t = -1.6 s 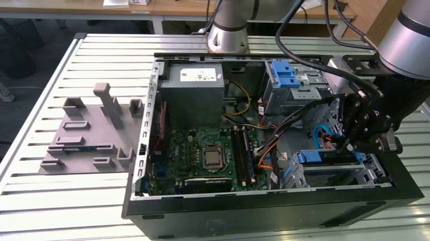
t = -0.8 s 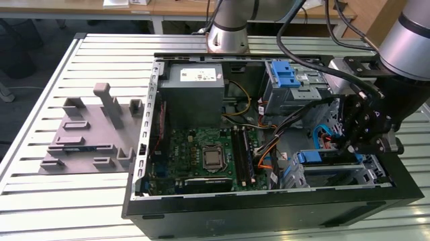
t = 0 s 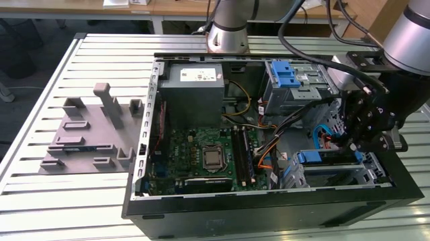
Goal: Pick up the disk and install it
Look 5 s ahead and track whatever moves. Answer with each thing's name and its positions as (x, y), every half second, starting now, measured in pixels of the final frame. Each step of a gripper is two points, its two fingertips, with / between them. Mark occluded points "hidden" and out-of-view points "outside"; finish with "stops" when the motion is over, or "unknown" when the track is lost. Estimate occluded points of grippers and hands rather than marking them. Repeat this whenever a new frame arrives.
gripper: (344, 145)/(348, 152) (346, 147)/(347, 149) (346, 147)/(347, 148) (347, 147)/(347, 148) (347, 147)/(347, 147) (348, 146)/(348, 146) (350, 144)/(350, 144) (351, 142)/(352, 142) (352, 141)/(352, 141) stops

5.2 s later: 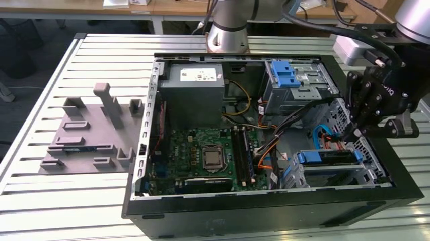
gripper: (350, 138)/(350, 138) (343, 138)/(343, 138) (340, 136)/(340, 137) (338, 133)/(339, 134) (336, 132)/(338, 135) (334, 130)/(338, 137) (333, 131)/(337, 138) (332, 133)/(336, 140) (333, 135)/(335, 138) stops

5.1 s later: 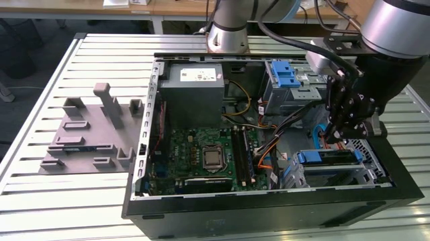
gripper: (331, 137)/(332, 140) (332, 140)/(333, 143) (334, 143)/(335, 146) (334, 144)/(336, 147) (333, 145)/(334, 148) (332, 147)/(334, 150) stops

